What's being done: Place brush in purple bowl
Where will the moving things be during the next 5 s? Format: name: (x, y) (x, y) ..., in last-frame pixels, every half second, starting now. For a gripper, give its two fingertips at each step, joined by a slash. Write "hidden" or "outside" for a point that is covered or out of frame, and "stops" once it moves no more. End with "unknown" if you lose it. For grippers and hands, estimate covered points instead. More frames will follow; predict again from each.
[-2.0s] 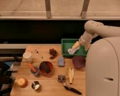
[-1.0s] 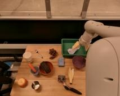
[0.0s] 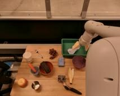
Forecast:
robot's right gripper: (74, 50)/(86, 50) (72, 51)/(83, 51) (64, 58)/(75, 56) (63, 65)/(73, 61) (62, 67)/(72, 63) (60, 73)/(71, 69) (59, 79)/(70, 74) (59, 82)/(70, 78) (61, 80)/(72, 76) (59, 82)/(70, 77) (57, 85)/(68, 80)

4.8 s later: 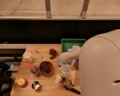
black-handled dish brush: (68, 86) (68, 86) (68, 86) (68, 85) (69, 82) (70, 78) (72, 73) (77, 66) (82, 67) (83, 67) (80, 66)
robot's right gripper: (57, 84)/(68, 79) (57, 85)/(68, 81) (57, 86)/(68, 82) (60, 85)/(66, 83) (63, 83)/(64, 82) (66, 78)/(67, 78) (69, 70)/(69, 70) (75, 63)/(76, 63) (82, 63)/(83, 63) (82, 63)/(82, 63) (79, 62)/(80, 62)

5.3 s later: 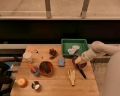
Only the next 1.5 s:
black-handled dish brush: (79, 66) (81, 70) (83, 73) (84, 76)
purple bowl: (79, 62) (80, 64) (80, 65) (81, 67)
robot's right gripper: (78, 62)/(79, 63) (75, 62)/(81, 63) (76, 61)/(84, 63) (77, 61)/(85, 62)

